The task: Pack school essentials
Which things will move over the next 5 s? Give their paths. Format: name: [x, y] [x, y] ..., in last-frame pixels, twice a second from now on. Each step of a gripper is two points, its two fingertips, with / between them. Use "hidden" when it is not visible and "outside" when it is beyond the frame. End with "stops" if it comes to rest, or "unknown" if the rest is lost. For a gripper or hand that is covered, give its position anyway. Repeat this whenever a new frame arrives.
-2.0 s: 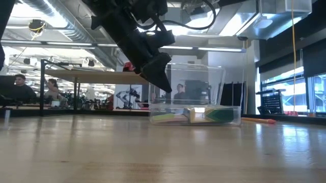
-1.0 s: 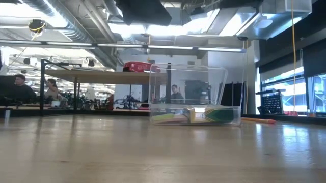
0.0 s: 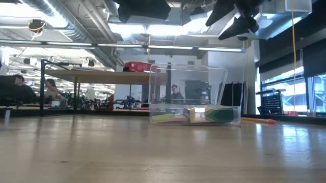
robot's right gripper: [206, 26]/[219, 39] [225, 62]/[243, 66] [242, 89]/[261, 87] [244, 93]/[263, 91] [244, 105]/[261, 99] [247, 118]/[263, 113] [248, 118]/[264, 116] [245, 117]/[263, 117] [243, 117]/[259, 117] [245, 122]/[262, 122] [247, 122]/[262, 122]

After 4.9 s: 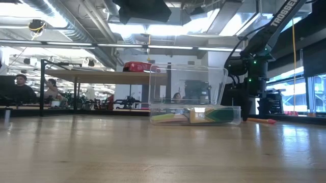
pencil with orange eraser cap: [254, 120] [254, 120] [254, 120] [254, 120] [254, 120] [256, 114] [258, 102] [259, 88] [275, 81] [286, 71] [268, 92]
robot's left gripper: [169, 19]/[171, 15] [169, 19]/[171, 15] [169, 19]/[171, 15] [169, 19]/[171, 15] [169, 19]/[171, 15] [168, 19]/[171, 15] [168, 19]/[171, 15] [168, 19]/[171, 15] [168, 19]/[171, 15] [168, 23]/[171, 20] [169, 28]/[172, 24]
robot's right gripper: [247, 122]/[262, 122] [249, 122]/[261, 122] [251, 122]/[259, 122] [253, 122]/[257, 122] [253, 122]/[256, 122] [252, 114]/[255, 114] [253, 101]/[256, 101] [251, 87]/[254, 88] [265, 80]/[267, 82] [278, 70]/[277, 72] [305, 62]/[301, 64]

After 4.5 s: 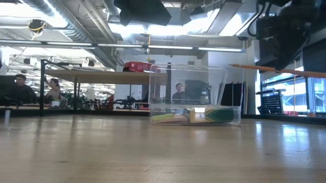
pencil with orange eraser cap: [286, 71] [268, 92] [250, 113] [235, 130] [235, 130] [235, 130] [235, 130] [235, 130] [239, 130] [248, 132] [240, 130]
robot's left gripper: [168, 23]/[171, 20] [169, 28]/[172, 24] [169, 28]/[172, 25] [169, 28]/[171, 25] [169, 27]/[171, 24] [169, 27]/[171, 24] [170, 19]/[171, 14] [167, 10]/[167, 4] stops
robot's right gripper: [278, 70]/[277, 72] [305, 62]/[301, 64] [301, 67]/[300, 67] [287, 62]/[286, 62] [271, 63]/[269, 64] [269, 83]/[254, 85] [270, 105]/[250, 103] [268, 118]/[247, 114] [270, 136]/[249, 130] [266, 135]/[254, 133] [258, 134]/[257, 133]

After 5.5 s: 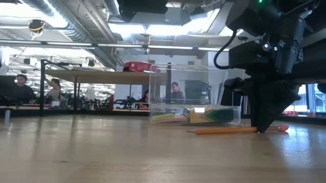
pencil with orange eraser cap: [238, 130] [231, 106] [217, 86] [199, 83] [195, 94] [194, 97] [192, 101] [191, 104] [192, 105] stops
clear plastic box with hinged lid: [194, 97] [194, 97] [194, 97] [192, 97] [189, 97] [188, 97] [187, 97] [186, 97] stops
yellow and green crayon box: [210, 115] [210, 115] [210, 115] [209, 115] [207, 115] [206, 115] [205, 115] stops
robot's right gripper: [258, 133]/[256, 133] [255, 114]/[253, 114] [229, 84]/[228, 84] [210, 86]/[209, 86] [205, 95]/[205, 95] [203, 95]/[202, 94] [201, 99]/[200, 98] [202, 100]/[200, 97] [206, 96]/[204, 94] [218, 81]/[213, 82] [203, 90]/[200, 89]

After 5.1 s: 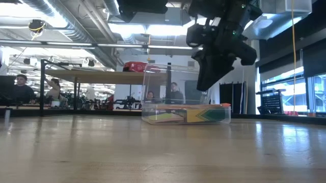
pencil with pink eraser cap: hidden hidden hidden hidden hidden hidden hidden hidden [323, 130] [291, 131] [263, 131]
robot's left gripper: [167, 10]/[167, 4] [167, 10]/[167, 4] [166, 11]/[167, 5] [166, 11]/[166, 5] [165, 2]/outside [165, 2]/outside [165, 2]/outside [165, 2]/outside [165, 2]/outside [164, 0]/outside outside
robot's right gripper: [202, 91]/[199, 90] [202, 97]/[199, 96] [225, 72]/[219, 73] [317, 48]/[298, 54] outside outside outside outside outside [272, 98]/[272, 98] [233, 87]/[233, 87]

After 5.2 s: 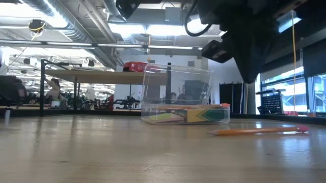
pencil with pink eraser cap: [258, 131] [258, 131] [258, 131] [257, 131] [257, 131] [255, 131] [250, 123] [230, 105] [205, 90] [190, 88] [183, 93]
robot's left gripper: outside outside outside outside outside outside outside [162, 0]/outside outside outside outside
robot's right gripper: [250, 82]/[249, 83] [261, 82]/[248, 87] [272, 111]/[251, 113] [274, 136]/[252, 133] [263, 139]/[253, 137] [257, 138]/[255, 138] [251, 128]/[249, 128] [229, 104]/[227, 104] [205, 89]/[204, 89] [181, 86]/[180, 86] [182, 93]/[181, 93]

